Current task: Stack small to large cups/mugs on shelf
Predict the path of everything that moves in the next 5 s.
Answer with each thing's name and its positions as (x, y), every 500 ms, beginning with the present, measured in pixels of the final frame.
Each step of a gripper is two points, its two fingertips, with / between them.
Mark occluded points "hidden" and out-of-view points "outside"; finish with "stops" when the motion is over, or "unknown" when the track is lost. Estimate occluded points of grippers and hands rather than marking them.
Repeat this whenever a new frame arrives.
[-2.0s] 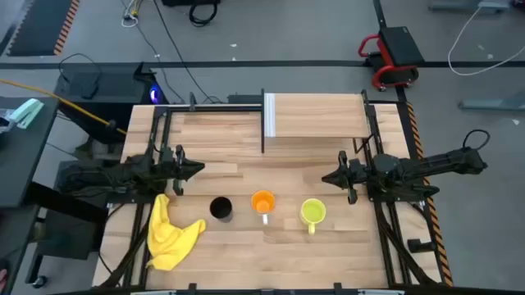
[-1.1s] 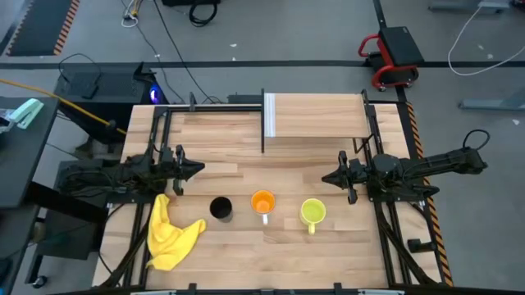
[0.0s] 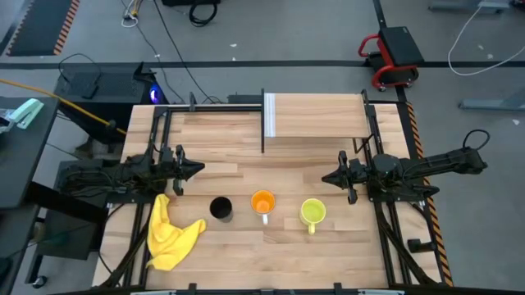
robot's left gripper: (205, 165)/(205, 166) (205, 165)/(205, 166) (198, 154)/(198, 155) (190, 147)/(189, 147) (191, 150)/(190, 150) (195, 158)/(194, 159) (203, 163)/(203, 164) (204, 173)/(203, 173) stops
robot's right gripper: (321, 180)/(321, 179) (321, 180)/(321, 179) (321, 178)/(321, 176) (335, 156)/(334, 156) (378, 137)/(376, 137) (329, 171)/(329, 171) (334, 214)/(335, 214) (320, 233)/(320, 233) (316, 241)/(316, 241) (320, 233)/(321, 233) (317, 225)/(318, 225)

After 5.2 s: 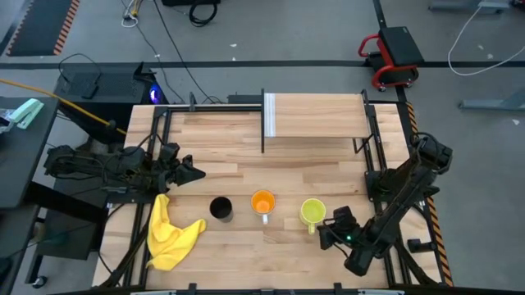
yellow-green mug: (313, 213) (313, 213) (313, 213) (313, 213) (313, 213) (313, 213) (313, 213) (313, 213) (314, 205) (317, 191) (319, 177)
robot's left gripper: (206, 174)/(205, 175) (207, 171)/(206, 171) (212, 172)/(211, 172) (216, 172)/(215, 172) stops
robot's right gripper: (318, 229)/(319, 228) (326, 240)/(327, 239) (318, 231)/(319, 231) (327, 227)/(328, 226) (331, 200)/(333, 199) (327, 202)/(329, 200) (321, 208)/(326, 205) (319, 205)/(323, 202) (321, 204)/(322, 203) (321, 202)/(321, 202) (331, 165)/(331, 165)

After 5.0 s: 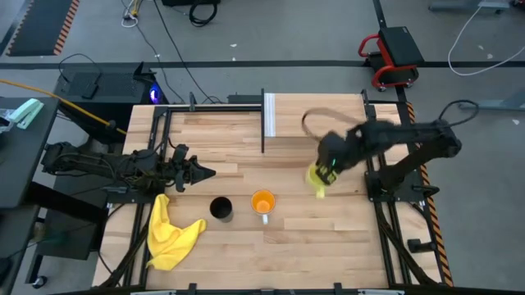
yellow-green mug: (319, 177) (332, 141) (351, 109) (347, 114) stops
robot's right gripper: (331, 165)/(331, 165) (343, 120)/(343, 120) (361, 103)/(361, 103) (356, 105)/(357, 105) (357, 105)/(357, 105) (358, 108)/(358, 108) (357, 108)/(359, 107) (356, 103)/(363, 102) (373, 107)/(376, 107) (346, 140)/(347, 139) (339, 133)/(339, 133)

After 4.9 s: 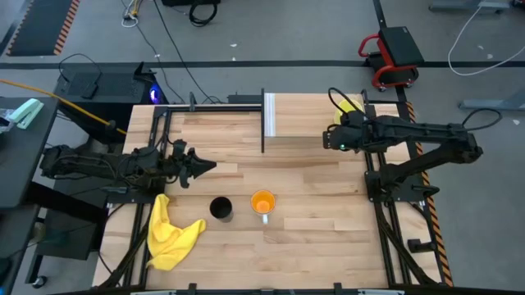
robot's left gripper: (217, 164)/(217, 164) (217, 164)/(217, 164) (217, 164)/(217, 164) (217, 164)/(217, 164) (217, 165)/(217, 165) (217, 169)/(216, 169) (216, 174)/(216, 174) (212, 194)/(212, 194) (209, 191)/(210, 191) stops
robot's right gripper: (339, 134)/(339, 134) (345, 130)/(345, 130) (348, 127)/(348, 127) (332, 132)/(333, 131) (339, 145)/(339, 144) (338, 188)/(338, 188) (318, 207)/(319, 207) (300, 213)/(301, 213) (277, 200)/(279, 198) (275, 197)/(276, 196) (270, 195)/(275, 192)

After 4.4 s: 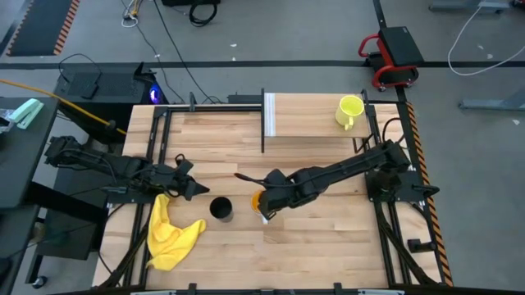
white mug with orange interior: (262, 204) (262, 204) (262, 204) (262, 204) (268, 203) (274, 203) (283, 201) (291, 198) (300, 196) stops
robot's right gripper: (275, 197)/(276, 196) (270, 197)/(274, 194) (271, 195)/(276, 192) (269, 197)/(273, 194) (280, 195)/(280, 195) (284, 195)/(284, 195) (298, 190)/(298, 190) (306, 191)/(306, 191) (309, 190)/(309, 189) (309, 187)/(309, 187) (313, 186)/(313, 186)

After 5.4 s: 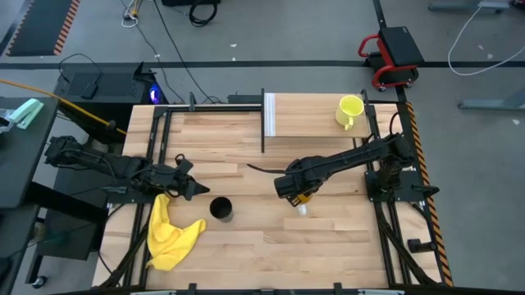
robot's left gripper: (210, 190)/(210, 190) (215, 183)/(215, 183) (218, 176)/(218, 176) (243, 183)/(243, 184) (267, 202)/(267, 203) (271, 208)/(272, 210) (274, 207)/(275, 208) stops
robot's right gripper: (309, 187)/(311, 186) (311, 181)/(313, 180) (329, 189)/(330, 189) (345, 209)/(346, 208) (330, 229)/(332, 228) (317, 216)/(319, 215) (307, 215)/(309, 213) (303, 216)/(305, 215) (306, 215)/(308, 214) (307, 209)/(310, 208) (302, 206)/(304, 204)

